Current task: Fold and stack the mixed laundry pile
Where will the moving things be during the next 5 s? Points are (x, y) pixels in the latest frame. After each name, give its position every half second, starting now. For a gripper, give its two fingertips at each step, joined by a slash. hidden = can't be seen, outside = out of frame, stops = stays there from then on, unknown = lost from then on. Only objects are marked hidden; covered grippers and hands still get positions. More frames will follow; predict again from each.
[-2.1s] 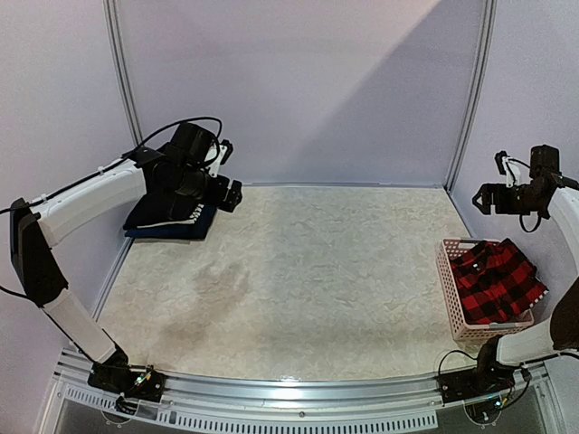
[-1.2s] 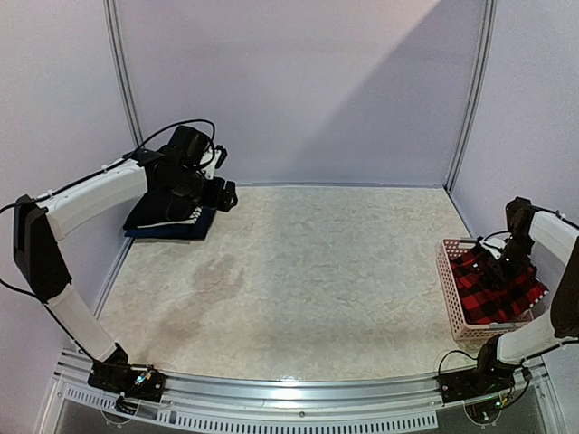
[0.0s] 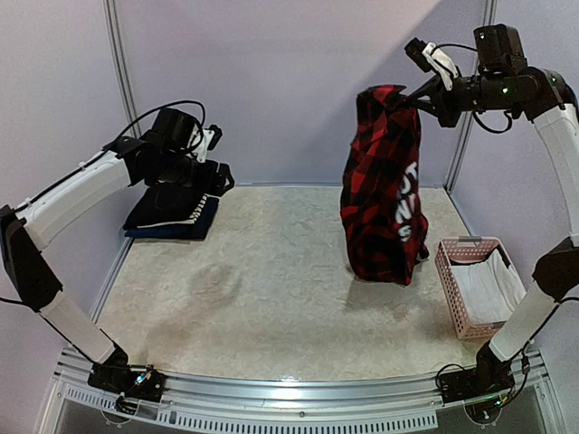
red and black plaid shirt: (382, 192) (363, 198) (376, 231) (385, 251) (386, 251) (386, 251) (386, 251) (385, 249) (385, 248) (378, 237) (366, 218)
robot's left gripper: (207, 180)/(234, 185) (193, 182)/(220, 187) (250, 232)/(274, 243) (311, 254)/(334, 269) (326, 260)/(348, 273) (332, 270)/(354, 286) (347, 266)/(370, 285) (349, 274)/(368, 294) (355, 276)/(360, 281) (330, 240)/(331, 240) (259, 98)/(260, 99)
robot's right gripper: (408, 102)/(408, 101) (425, 116)/(427, 115) (422, 186)/(433, 178) (410, 261)/(411, 240) (422, 255)/(424, 237) (417, 215)/(418, 214) (416, 220)/(418, 206) (426, 247)/(428, 233) (428, 243)/(428, 240) (416, 223)/(416, 223) (412, 99)/(412, 98)

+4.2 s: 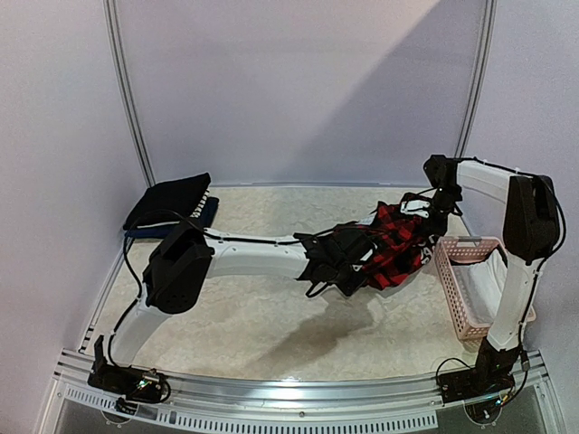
red and black plaid shirt: (385, 247) (372, 228) (360, 210) (342, 189) (300, 156) (323, 184) (320, 252) (318, 274) stops
robot's left gripper: (352, 273)/(352, 274) (294, 160)/(294, 160) (249, 73)/(249, 74) (250, 96)/(251, 97) (227, 53)/(227, 54) (342, 144)/(344, 148) (324, 190)/(337, 215) (238, 195)/(258, 195) (260, 226)/(273, 226) (260, 230)/(270, 229) (264, 236)/(264, 236)
robot's right gripper: (424, 235)/(424, 235) (405, 155)/(405, 155) (414, 98)/(414, 97) (387, 120)/(387, 120) (340, 77)/(341, 76) (408, 145)/(409, 143) (432, 237)/(434, 214) (362, 226)/(372, 213) (353, 243)/(364, 232) stops

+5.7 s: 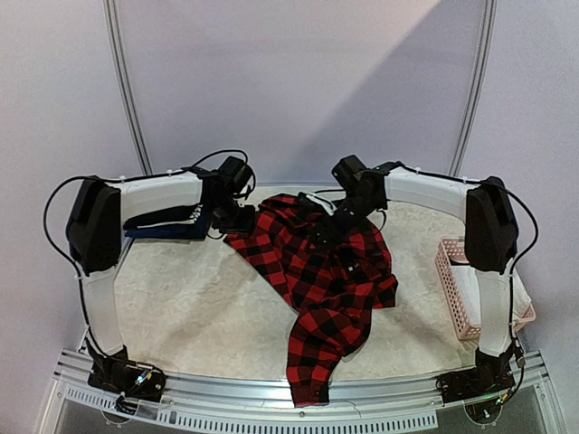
red and black plaid shirt: (318, 274) (318, 274) (313, 274) (311, 274) (310, 274) (310, 274) (309, 274) (305, 274) (296, 276) (288, 277) (288, 277)
robot's left gripper: (239, 231)/(253, 232) (209, 211)/(224, 210) (194, 223)/(210, 222) (173, 217)/(189, 216) (161, 216)/(180, 216) (225, 236)/(244, 240) (247, 246)/(260, 250) (247, 254)/(247, 254) (225, 242)/(225, 242) (208, 261)/(218, 263) (215, 283)/(225, 286)
robot's right gripper: (306, 253)/(314, 246) (283, 281)/(295, 278) (269, 273)/(279, 271) (242, 280)/(252, 275) (234, 371)/(235, 350) (317, 257)/(322, 242) (342, 249)/(351, 240) (344, 263)/(354, 252) (350, 300)/(354, 283) (356, 291)/(356, 291) (358, 293)/(358, 292)

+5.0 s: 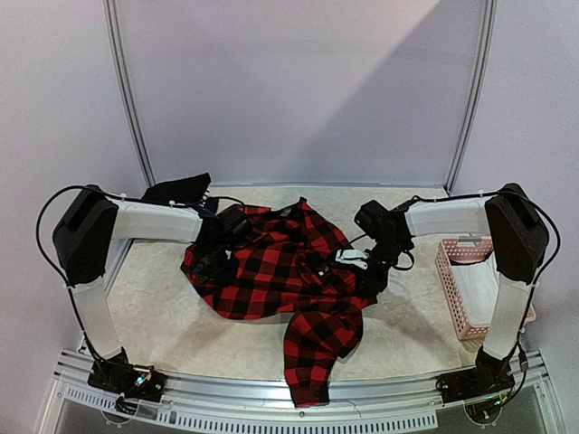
red and black plaid shirt: (288, 277) (290, 277) (293, 288) (295, 300) (295, 300) (299, 297) (310, 289) stops
robot's left gripper: (215, 283)/(225, 285) (207, 280)/(207, 280) (192, 324)/(192, 324) (164, 281)/(189, 280) (187, 279)/(208, 277) (201, 293)/(213, 292) (210, 286)/(221, 285) (208, 255)/(227, 255) (197, 267)/(215, 267) (197, 282)/(214, 281) (206, 282)/(214, 282)
robot's right gripper: (358, 293)/(358, 292) (363, 291)/(363, 290) (393, 304)/(393, 303) (376, 264)/(379, 246) (308, 226)/(322, 211) (308, 231)/(310, 229) (378, 182)/(384, 182) (397, 201)/(409, 203) (369, 258)/(385, 249) (355, 267)/(367, 245) (360, 286)/(371, 268)

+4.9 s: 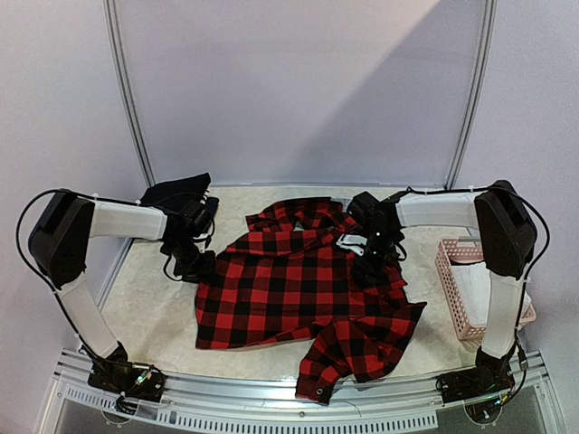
red and black plaid shirt: (312, 286) (313, 286) (309, 286) (308, 286) (310, 286) (313, 287) (314, 288) (314, 288) (314, 288) (339, 277) (339, 276)
robot's left gripper: (204, 283)/(215, 282) (211, 281)/(212, 281) (203, 274)/(203, 274) (202, 276)/(202, 276) (200, 277)/(201, 277) (194, 282)/(199, 282) (191, 237)/(205, 237) (197, 242)/(211, 242) (195, 246)/(209, 246) (211, 239)/(224, 242) (270, 205)/(276, 218)
robot's right gripper: (358, 285)/(370, 266) (376, 264)/(376, 264) (383, 267)/(391, 252) (356, 296)/(362, 277) (376, 268)/(376, 267) (434, 267)/(447, 258) (403, 211)/(417, 201) (377, 215)/(389, 209) (379, 216)/(379, 216) (418, 200)/(418, 200) (410, 202)/(411, 202)

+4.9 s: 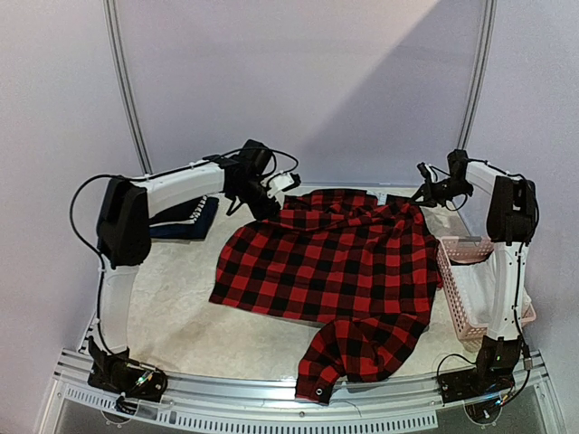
red and black plaid shirt: (339, 276) (339, 276) (339, 276) (339, 276) (330, 273) (322, 262) (324, 267) (325, 269) (326, 271) (326, 274) (326, 277)
robot's left gripper: (268, 202)/(275, 215) (269, 218)/(272, 231) (268, 222)/(269, 236) (271, 208)/(271, 211) (256, 196)/(256, 196) (226, 166)/(226, 166) (229, 182)/(229, 182) (237, 172)/(237, 172) (235, 203)/(235, 203) (238, 200)/(238, 200) (231, 222)/(232, 226)
robot's right gripper: (410, 202)/(410, 202) (409, 205)/(409, 205) (408, 207)/(408, 207) (407, 209)/(407, 210) (407, 207)/(408, 207) (413, 170)/(414, 170) (411, 176)/(411, 176) (407, 176)/(407, 176) (406, 207)/(406, 207) (405, 209)/(405, 209) (400, 219)/(401, 219)

